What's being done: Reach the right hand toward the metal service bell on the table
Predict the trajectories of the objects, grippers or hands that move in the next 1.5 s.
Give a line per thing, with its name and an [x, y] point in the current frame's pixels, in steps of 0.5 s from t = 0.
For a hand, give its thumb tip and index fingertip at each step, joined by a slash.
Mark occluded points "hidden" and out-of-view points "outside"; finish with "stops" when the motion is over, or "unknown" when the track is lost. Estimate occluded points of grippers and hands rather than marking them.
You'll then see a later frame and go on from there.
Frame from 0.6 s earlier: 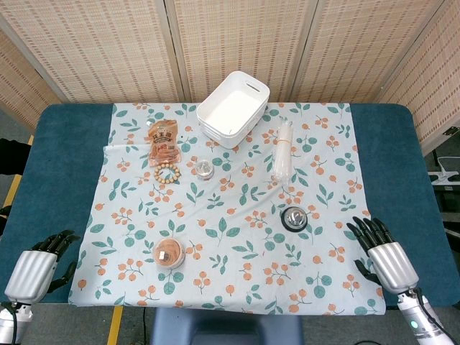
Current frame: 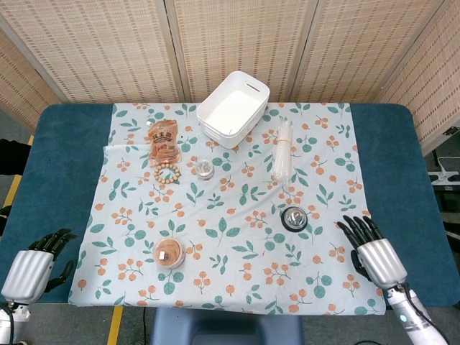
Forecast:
right robot hand: [353, 251]/[338, 223] [325, 236]/[305, 209] [306, 230]/[286, 206] [318, 234]/[296, 206]

